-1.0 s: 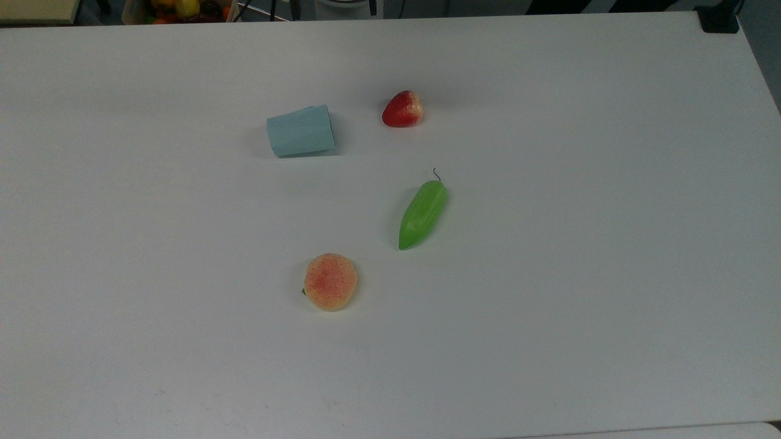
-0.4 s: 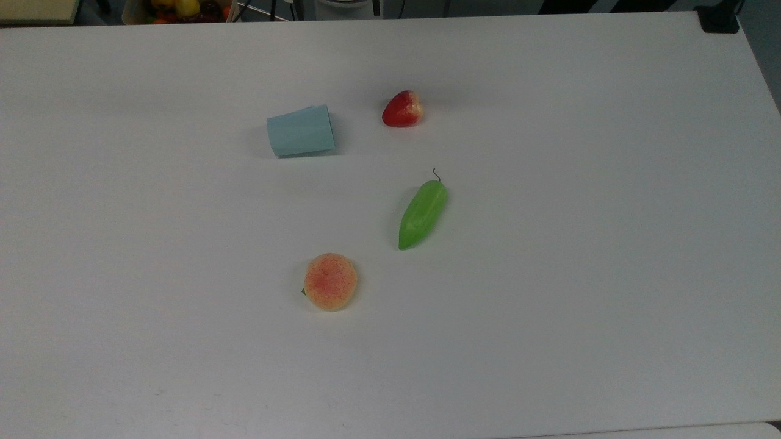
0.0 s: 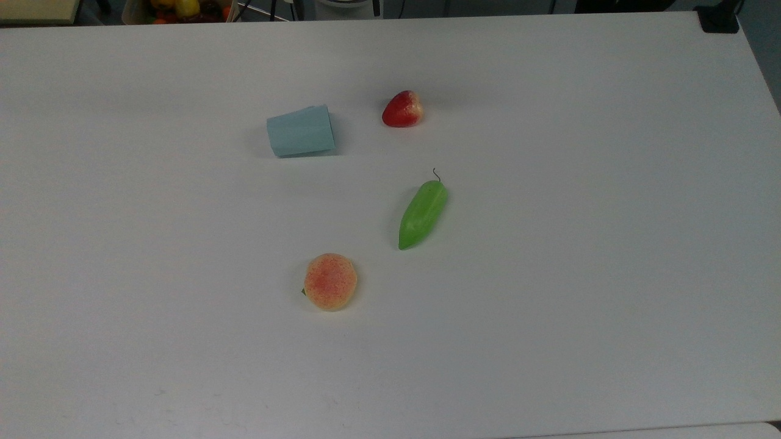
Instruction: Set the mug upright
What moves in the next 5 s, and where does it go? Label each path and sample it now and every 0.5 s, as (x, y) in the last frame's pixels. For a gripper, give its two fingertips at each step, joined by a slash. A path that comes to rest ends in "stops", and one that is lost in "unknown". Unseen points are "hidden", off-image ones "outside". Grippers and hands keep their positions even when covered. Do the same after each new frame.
gripper: (304, 16)/(373, 11) (303, 16)/(371, 12) (300, 18)/(368, 14) (326, 18)/(394, 13) (362, 26)/(424, 32) (360, 60)/(410, 73) (328, 83)/(372, 101) (303, 98)/(341, 118) (274, 112)/(310, 133) (271, 124)/(283, 130) (283, 122)/(286, 124)

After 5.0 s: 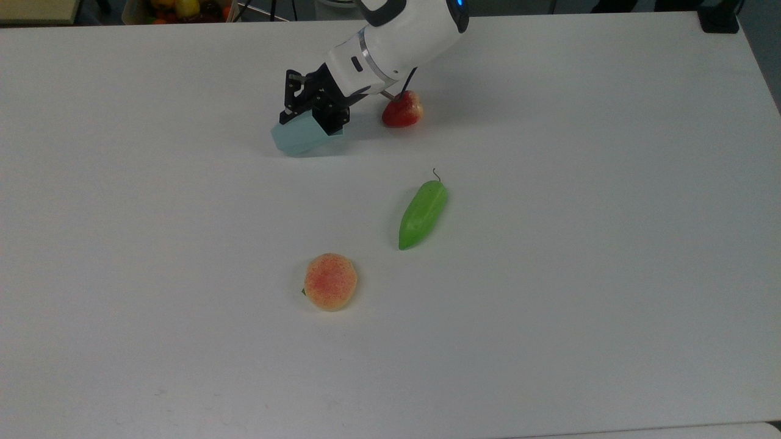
light blue hexagonal mug: (307, 129) (353, 115) (342, 65) (291, 76) (268, 131) (271, 160) stops
gripper: (284, 122)/(287, 124) (327, 116)/(331, 117) (322, 75)/(327, 75) (269, 91)/(274, 90) (243, 153)/(247, 152) (250, 179)/(254, 178) (243, 184)/(267, 176) (214, 167)/(273, 155) (210, 52)/(277, 49) outside (291, 7)/outside

